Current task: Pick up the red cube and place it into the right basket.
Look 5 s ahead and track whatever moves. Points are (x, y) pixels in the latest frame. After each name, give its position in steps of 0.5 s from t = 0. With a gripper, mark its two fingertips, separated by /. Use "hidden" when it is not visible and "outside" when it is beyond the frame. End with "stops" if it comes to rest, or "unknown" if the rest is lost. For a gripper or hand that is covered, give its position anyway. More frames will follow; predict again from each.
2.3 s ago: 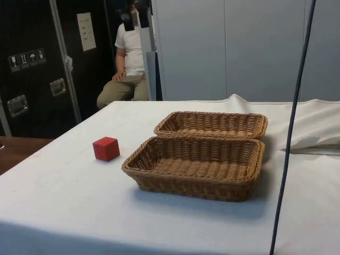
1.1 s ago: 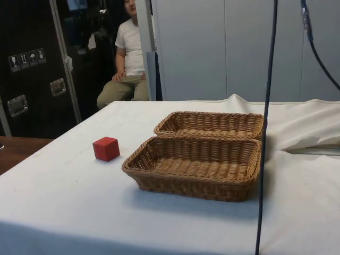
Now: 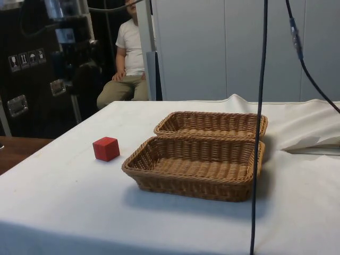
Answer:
red cube: (106, 149) (106, 149) (106, 149) (106, 149) (106, 149) (106, 149) (106, 149) (106, 149) (107, 149) (106, 136) (106, 124)
gripper: (76, 97)/(100, 86) (80, 108)/(103, 96) (84, 118)/(106, 105) (87, 125)/(110, 112) (91, 139)/(113, 125) (95, 145)/(117, 132) (93, 150)/(115, 137) (91, 155)/(114, 141) (98, 156)/(110, 146) (97, 144)/(110, 134) (97, 132)/(110, 122)

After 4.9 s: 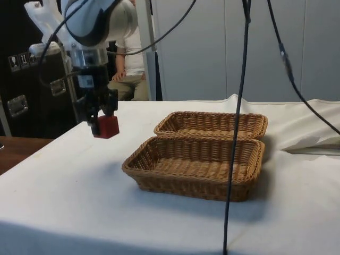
red cube: (106, 126) (113, 113) (123, 109) (139, 109) (156, 110) (173, 111) (191, 115) (202, 115) (209, 124) (211, 124) (211, 126)
gripper: (96, 134)/(109, 124) (103, 121)/(116, 111) (114, 116)/(127, 106) (130, 117)/(142, 107) (147, 119)/(158, 108) (165, 121)/(175, 110) (185, 124)/(193, 114) (197, 123)/(203, 114) (203, 132)/(210, 123) stops

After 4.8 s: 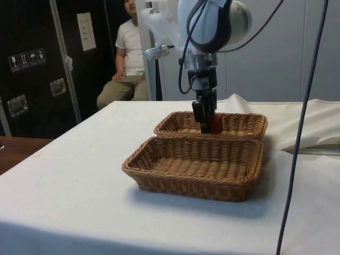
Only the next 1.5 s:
gripper: (206, 133)/(212, 123) (204, 133)/(213, 120) (200, 129)/(211, 117) (187, 116)/(198, 107)

